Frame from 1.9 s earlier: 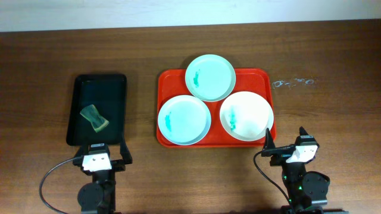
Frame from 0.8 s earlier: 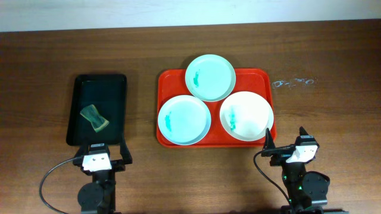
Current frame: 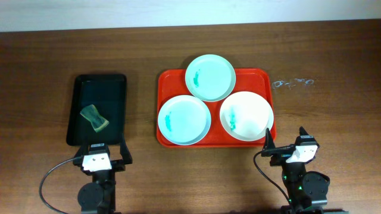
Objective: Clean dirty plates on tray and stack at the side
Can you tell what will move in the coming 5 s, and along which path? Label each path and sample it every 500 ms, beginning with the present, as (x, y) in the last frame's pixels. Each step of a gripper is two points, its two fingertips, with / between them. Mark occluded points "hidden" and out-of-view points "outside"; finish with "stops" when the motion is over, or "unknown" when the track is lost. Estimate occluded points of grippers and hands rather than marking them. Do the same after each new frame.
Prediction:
green and yellow sponge: (95, 118) (95, 118) (95, 118) (95, 118) (95, 118) (94, 124) (93, 123) (93, 124) (83, 94) (101, 103) (186, 121)
robot's left gripper: (88, 138)/(121, 134) (116, 137)/(146, 166) (78, 88)/(115, 83) (70, 123)/(89, 101) (82, 120)/(97, 104) (87, 130)/(106, 111) (100, 129)/(101, 128) (92, 126)/(96, 122) (82, 92)/(82, 92) (101, 98)/(101, 98) (188, 114)/(188, 114)

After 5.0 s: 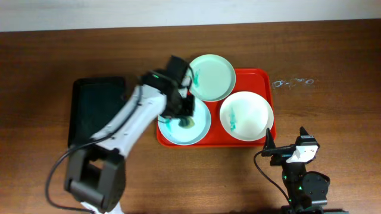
green and yellow sponge: (186, 121) (183, 122) (183, 119) (183, 119) (183, 119) (183, 120) (182, 121) (182, 122) (185, 123) (172, 124) (177, 118)
robot's left gripper: (188, 114)/(188, 114) (171, 114)/(190, 111) (97, 107)/(126, 93) (98, 110)/(127, 96) (102, 108)/(132, 94) (118, 108)/(148, 98) (135, 108)/(154, 104) (172, 119)/(184, 117) (181, 120)/(191, 119) (175, 123)/(175, 123) (178, 110)/(178, 110)
robot's right gripper: (269, 130)/(300, 128) (269, 130)/(300, 128) (268, 128)/(298, 126) (279, 139)/(300, 121) (220, 104)/(234, 105) (205, 111)/(213, 110) (207, 115)/(208, 115) (206, 117)/(207, 117) (209, 117)/(209, 117) stops

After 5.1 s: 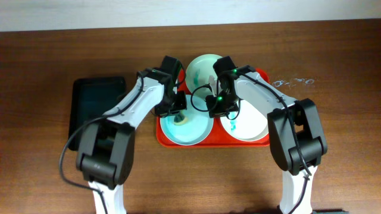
green and yellow sponge: (179, 117) (165, 118) (113, 104) (102, 102) (102, 102) (103, 101) (103, 100) (105, 101) (106, 102) (109, 101) (122, 99)
light blue plate: (187, 120) (184, 119) (187, 108) (198, 84) (195, 88) (261, 76) (308, 79) stops
light green plate: (210, 78) (211, 77) (211, 77) (211, 77) (211, 77) (211, 77) (211, 77) (211, 77) (209, 78) (205, 80) (200, 87)
robot's left gripper: (179, 114)/(179, 114) (162, 115)/(162, 115) (103, 96)/(103, 96) (98, 97)/(98, 97) (99, 97)/(99, 97) (99, 97)/(99, 97) (99, 95)/(99, 95) (101, 95)/(101, 95) (102, 97)/(102, 97) (102, 97)/(102, 97) (107, 93)/(107, 93)
robot's right gripper: (211, 117)/(211, 117) (209, 117)/(209, 117) (212, 95)/(212, 95) (209, 73)/(209, 72) (210, 79)/(210, 79) (309, 75)/(309, 75) (324, 90)/(333, 98) (234, 63)/(255, 59) (224, 74)/(236, 72) (229, 76)/(230, 76) (223, 79)/(223, 79)

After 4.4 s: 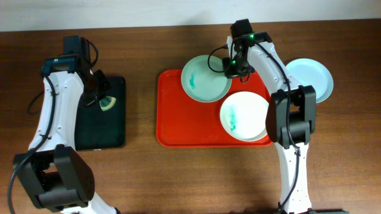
green and yellow sponge: (106, 102) (120, 99) (133, 97) (150, 94) (175, 95) (175, 102) (169, 104) (142, 99) (112, 98) (103, 101) (104, 101)
light green plate: (206, 78) (201, 86) (195, 93) (190, 99) (187, 99) (185, 100) (182, 100) (189, 99) (195, 80) (229, 60) (290, 68)
robot's left gripper: (102, 96)/(102, 96) (103, 96)/(103, 96) (129, 90)/(129, 90) (150, 90)/(150, 90) (176, 89)/(176, 89) (164, 104)/(164, 104) (181, 110)/(181, 110) (152, 91)/(152, 91) (99, 97)/(99, 97) stops
robot's right gripper: (229, 76)/(232, 75) (225, 77)/(225, 77) (214, 96)/(217, 96) (211, 98)/(214, 98) (208, 97)/(209, 97) (206, 97)/(206, 97) (205, 97)/(205, 97) (209, 99)/(209, 99) (208, 65)/(208, 65) (226, 65)/(226, 65) (337, 87)/(337, 87)

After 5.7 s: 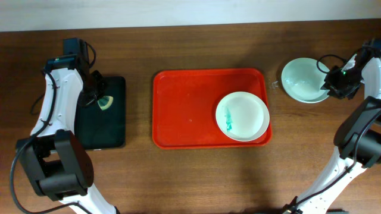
green and yellow sponge: (104, 101) (106, 100) (106, 100) (106, 100) (106, 99) (109, 98) (124, 93) (164, 94) (179, 100) (189, 108) (183, 106)
white plate: (242, 117) (242, 117) (242, 115) (241, 111) (240, 112) (238, 112) (234, 109) (207, 108) (200, 108) (198, 105) (197, 105)
robot's left gripper: (100, 97)/(100, 97) (103, 96)/(103, 96) (103, 96)/(103, 96) (102, 96)/(102, 96) (103, 96)/(103, 96) (103, 96)/(103, 96) (114, 90)/(114, 90) (170, 91)/(170, 91) (178, 98)/(178, 98) (194, 104)/(194, 104) (174, 102)/(174, 102)
robot's right gripper: (322, 88)/(328, 93) (259, 82)/(266, 81) (254, 106)/(262, 103) (256, 97)/(265, 94) (253, 107)/(264, 104) (254, 122)/(267, 121) (255, 113)/(259, 113) (231, 103)/(231, 103) (223, 104)/(228, 105) (223, 105)/(223, 105) (220, 105)/(220, 105)

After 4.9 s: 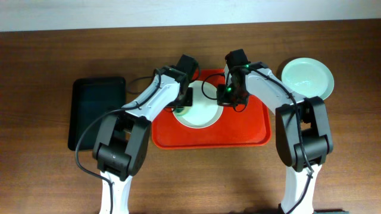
green and yellow sponge: (183, 107) (184, 102) (159, 97) (118, 94) (111, 100) (105, 105) (102, 108) stops
white plate: (197, 105) (196, 104) (194, 104) (194, 104) (198, 101) (201, 98) (232, 90) (280, 77) (317, 70) (307, 80) (307, 80)
robot's left gripper: (179, 104)/(179, 104) (196, 93)/(196, 93) (162, 87)/(162, 87) (108, 97)/(108, 97) (91, 118)/(107, 107) (82, 103)/(104, 86) stops
robot's right gripper: (221, 105)/(222, 105) (219, 105)/(220, 105) (217, 106)/(217, 106) (217, 106)/(218, 106) (220, 108)/(220, 108) (221, 89)/(221, 89) (204, 78)/(205, 78) (281, 63)/(281, 63) (335, 86)/(336, 86) (327, 80)/(348, 99) (306, 120)/(337, 136)

